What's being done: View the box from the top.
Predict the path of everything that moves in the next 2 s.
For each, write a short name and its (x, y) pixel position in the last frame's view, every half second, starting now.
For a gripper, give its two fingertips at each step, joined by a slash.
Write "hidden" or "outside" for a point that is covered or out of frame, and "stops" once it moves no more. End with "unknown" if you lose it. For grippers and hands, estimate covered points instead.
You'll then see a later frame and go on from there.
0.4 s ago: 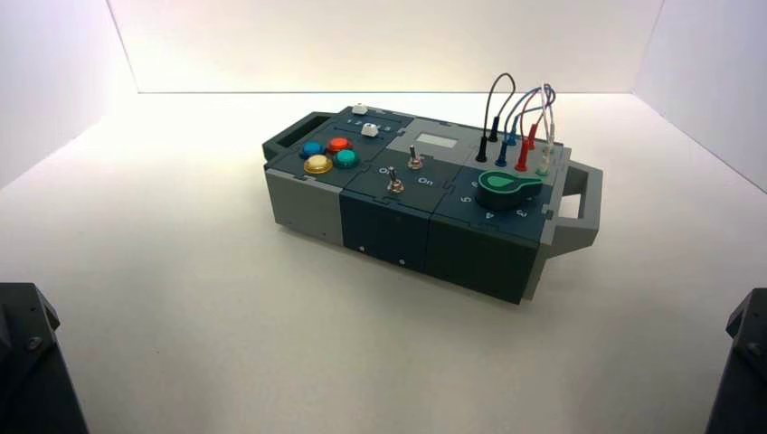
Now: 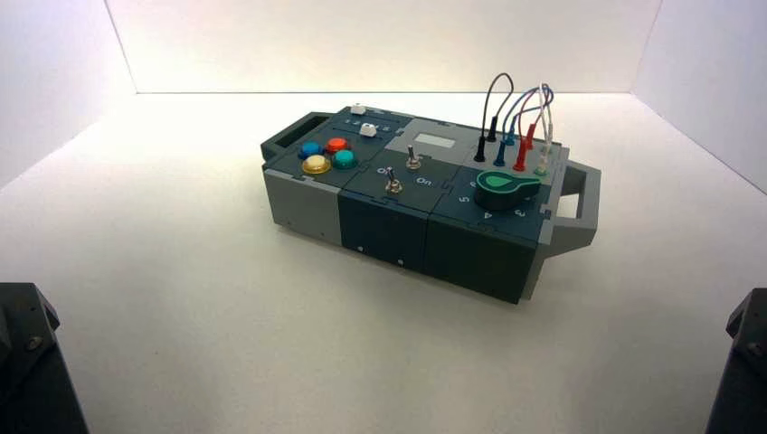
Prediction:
robot's left gripper: outside outside outside outside (241, 28)/(241, 28)
robot's right gripper: outside outside outside (557, 25)/(557, 25) (552, 75)/(553, 75)

